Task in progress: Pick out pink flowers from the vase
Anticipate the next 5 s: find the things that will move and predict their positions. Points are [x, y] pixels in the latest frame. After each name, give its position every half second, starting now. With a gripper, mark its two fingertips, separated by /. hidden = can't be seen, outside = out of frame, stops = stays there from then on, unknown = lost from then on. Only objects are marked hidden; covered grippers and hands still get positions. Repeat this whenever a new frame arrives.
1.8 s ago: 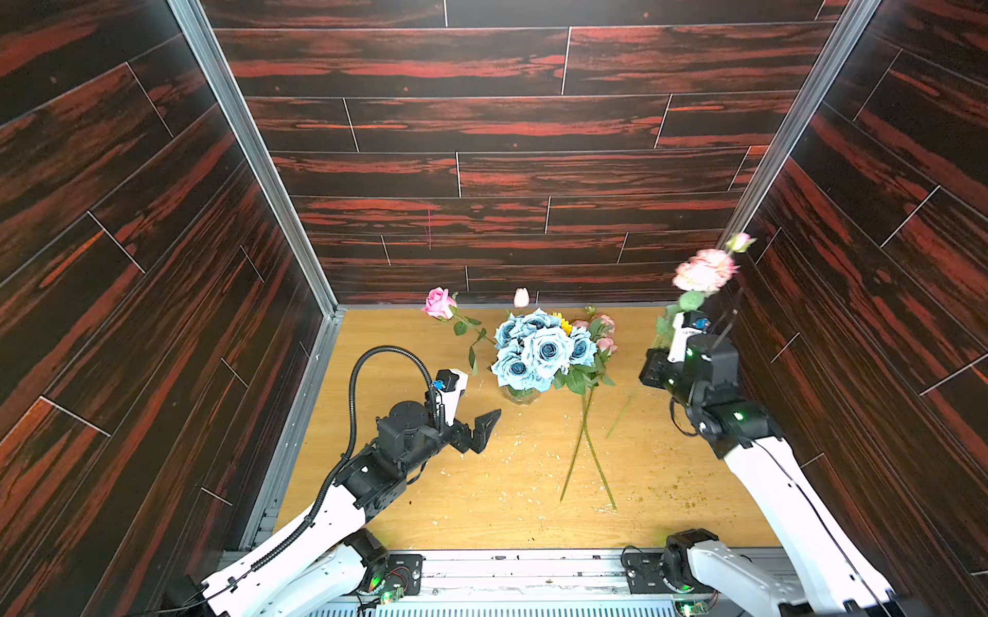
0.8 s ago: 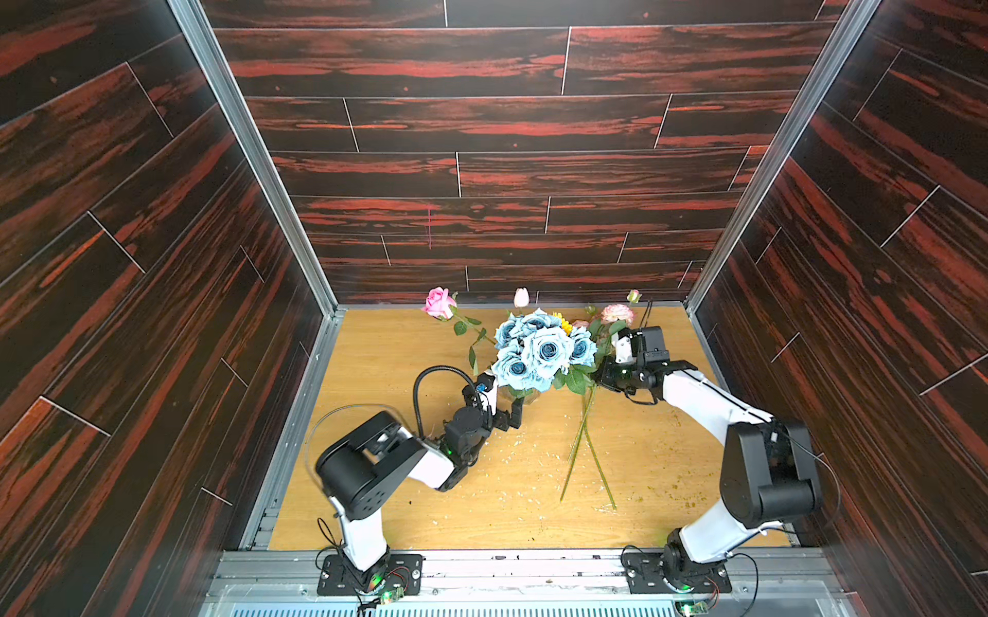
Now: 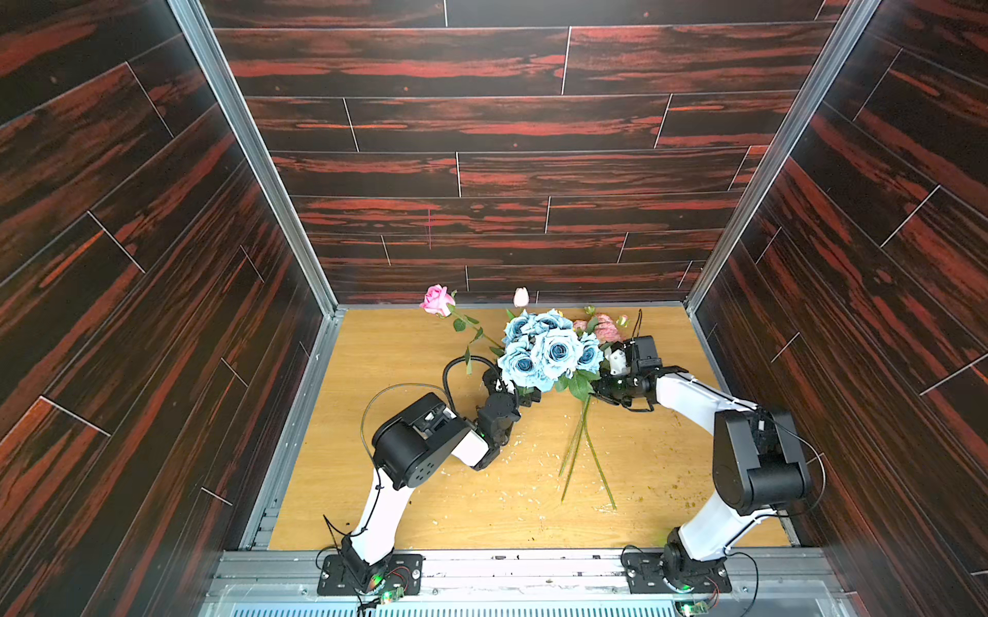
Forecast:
pink peony stem: [604, 356] [604, 356] [604, 356] [604, 356] [604, 356] [604, 356] [611, 368] [618, 377] stops
vase with blue roses: [546, 355] [549, 354] [553, 352] [546, 354] [532, 370] [517, 392] [521, 397] stops
pale pink tulip: [522, 330] [521, 329] [520, 329] [521, 330] [532, 342] [546, 361] [543, 359] stops
bright pink rose: [463, 322] [465, 322] [466, 320] [461, 317] [468, 314] [482, 312] [477, 322] stops
robot's left gripper: [503, 360]/[537, 366] [509, 358]/[538, 365] [508, 354]/[544, 361] [510, 350]/[540, 356] [518, 357]/[541, 376] [543, 382]/[556, 410] [532, 386]/[549, 416] [504, 377]/[531, 402] [463, 388]/[498, 402] [443, 387]/[482, 396] [442, 390]/[480, 400]
robot's right gripper: [586, 390]/[592, 392] [585, 389]/[591, 391] [583, 389]/[590, 392] [583, 389]/[589, 392] [582, 389]/[588, 392] [581, 384]/[587, 386] [576, 382]/[589, 387] [577, 368]/[591, 372] [578, 356]/[580, 356] [562, 347]/[561, 342] [548, 349]/[546, 344]

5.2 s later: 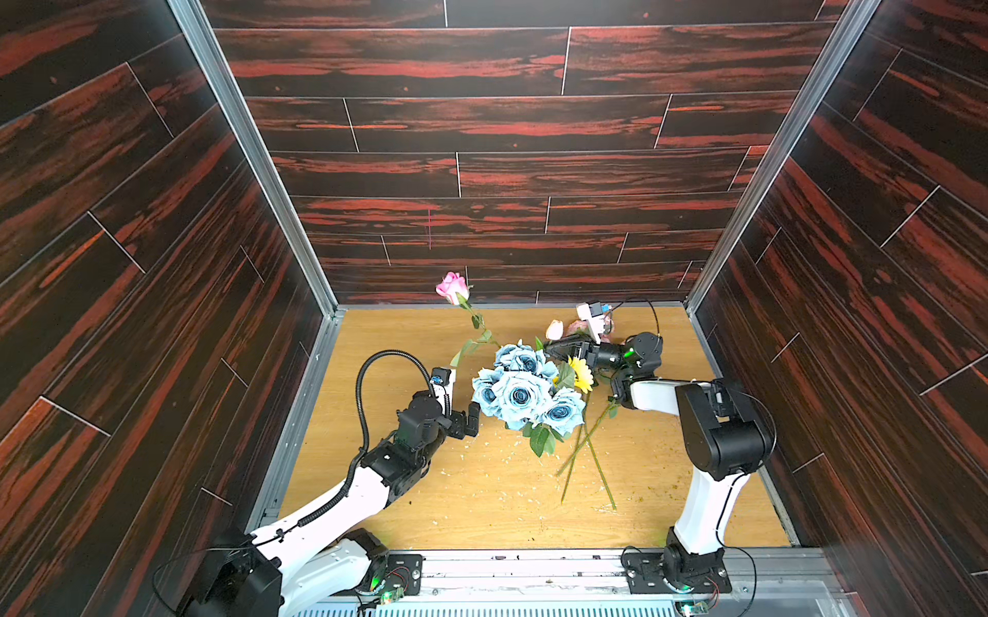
pale pink tulip: [539, 358] [537, 350] [538, 316] [563, 257] [607, 257] [604, 324] [596, 349] stops
robot's left gripper: [442, 391]/[480, 400] [442, 394]/[480, 403] [445, 394]/[482, 405] [444, 381]/[483, 392] [448, 385]/[486, 397] [447, 391]/[484, 402] [445, 394]/[482, 404] [442, 396]/[479, 404] [424, 401]/[464, 403] [397, 382]/[436, 372] [343, 393]/[381, 376]
robot's right gripper: [547, 349]/[545, 346] [543, 339]/[543, 338] [538, 309]/[539, 308] [566, 234]/[568, 232] [625, 213]/[630, 213] [611, 308]/[615, 309] [599, 351]/[602, 353] [593, 357]/[606, 363] [582, 358]/[600, 364] [606, 378]/[634, 384] [627, 370]/[657, 375]

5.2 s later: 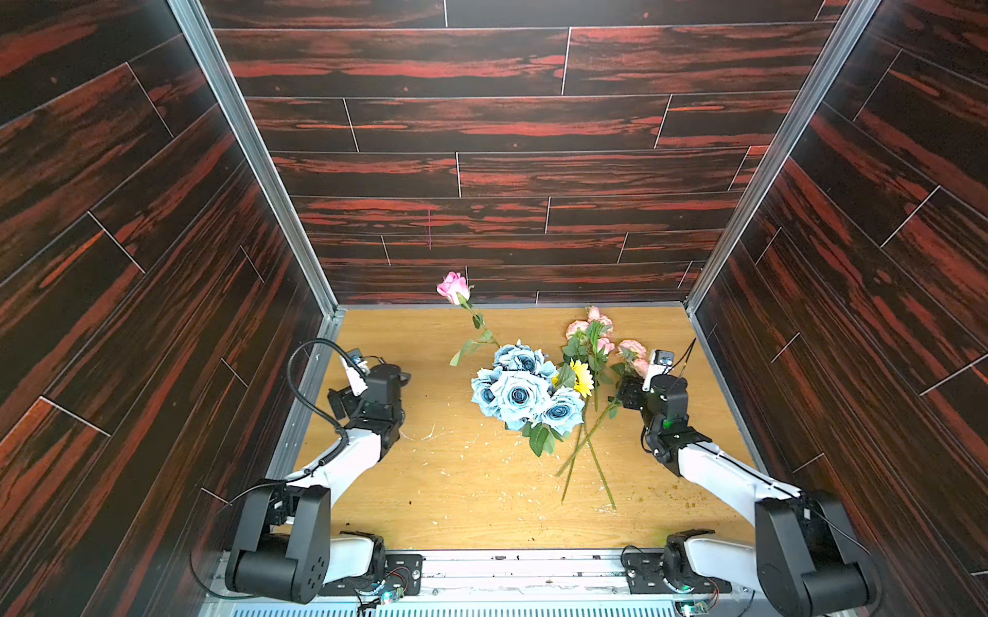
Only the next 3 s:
robot's left gripper: [333, 391]/[371, 373] [352, 405]/[387, 394] [360, 392]/[397, 383] stops
robot's right gripper: [626, 373]/[656, 378] [660, 373]/[692, 384] [661, 377]/[691, 385] [635, 383]/[671, 386] stops

